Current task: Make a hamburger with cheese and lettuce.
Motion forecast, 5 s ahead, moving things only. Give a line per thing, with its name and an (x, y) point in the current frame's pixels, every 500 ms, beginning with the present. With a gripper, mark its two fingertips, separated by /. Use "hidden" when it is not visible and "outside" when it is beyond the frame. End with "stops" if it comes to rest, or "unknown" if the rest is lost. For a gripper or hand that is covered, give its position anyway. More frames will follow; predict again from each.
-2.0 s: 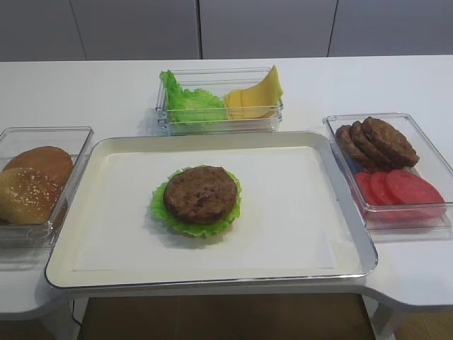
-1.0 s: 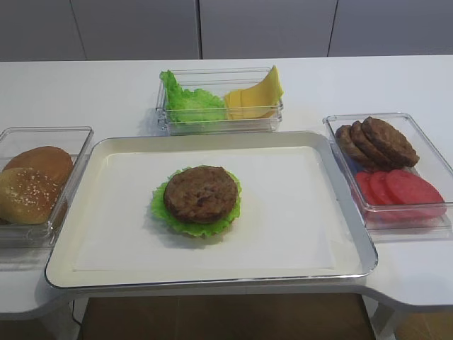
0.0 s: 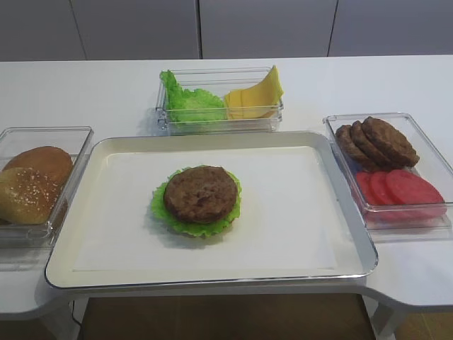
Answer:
robot's right gripper: outside outside (440, 25)/outside (353, 33)/(377, 34) (288, 54)/(308, 55) (275, 65)/(293, 67) (272, 79)/(289, 81) (270, 78)/(287, 80) (270, 77)/(287, 79) (271, 77)/(287, 79) (275, 78)/(286, 78)

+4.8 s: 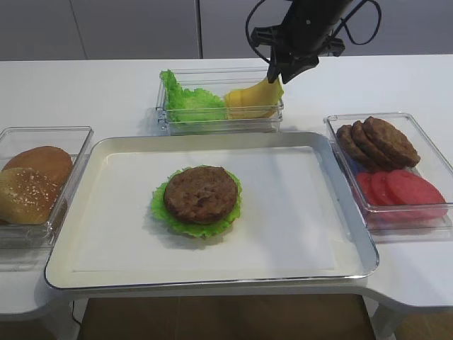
robot's right gripper: (274, 78)/(285, 78) (275, 79)/(287, 80) (274, 83)/(285, 84) (276, 83)/(281, 83) (276, 83)/(279, 83) (272, 85)/(274, 85) (271, 78)/(274, 78) (273, 77)/(275, 78) (270, 72)/(278, 73) (268, 82)/(276, 83) (267, 81)/(275, 82)

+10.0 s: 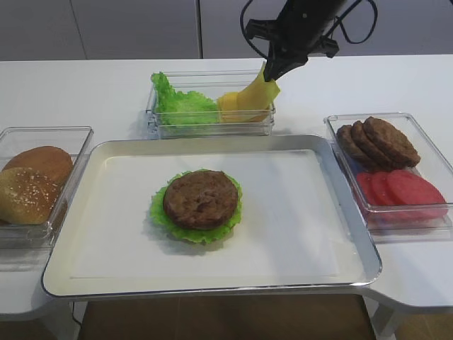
robot's right gripper: (270, 78)/(273, 78) (270, 70)/(272, 71) (272, 67)/(275, 68) (267, 62)/(281, 64) (269, 75)/(283, 77) (268, 81)/(281, 83) (267, 86)/(277, 88) (269, 87)/(274, 88) (270, 86)/(273, 86) (272, 80)/(274, 80) (272, 70)/(274, 71)

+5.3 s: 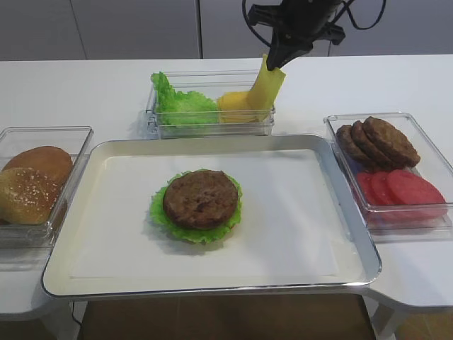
yellow cheese slice: (266, 86) (269, 79) (268, 75) (266, 67) (259, 63) (252, 59) (252, 45) (255, 25) (245, 31) (223, 50) (202, 66)
robot's right gripper: (273, 66)/(275, 66) (271, 54)/(274, 54) (271, 50)/(273, 50) (268, 35)/(270, 36) (266, 33)/(269, 34) (261, 22)/(263, 23) (245, 5)/(248, 6) outside outside outside (181, 17)/(185, 18)

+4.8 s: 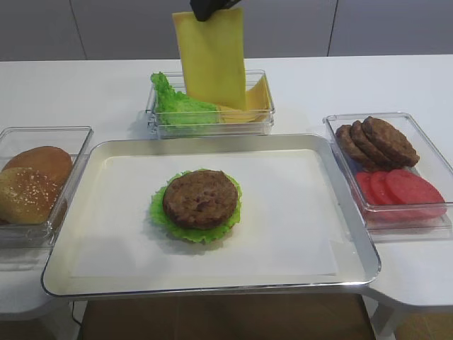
yellow cheese slice: (212, 59) (191, 72) (211, 133) (199, 154) (187, 175) (182, 186) (184, 185) (187, 185) (191, 184) (194, 182) (197, 181)
robot's right gripper: (199, 10)/(202, 11) (174, 23)/(178, 23) (191, 89)/(194, 88) (181, 101)/(185, 101) (160, 141)/(164, 141) (163, 153)/(167, 153) (165, 163)/(168, 162) (177, 151)/(180, 150) (179, 156)/(182, 156) (192, 146)/(195, 146) (194, 147)/(196, 146)

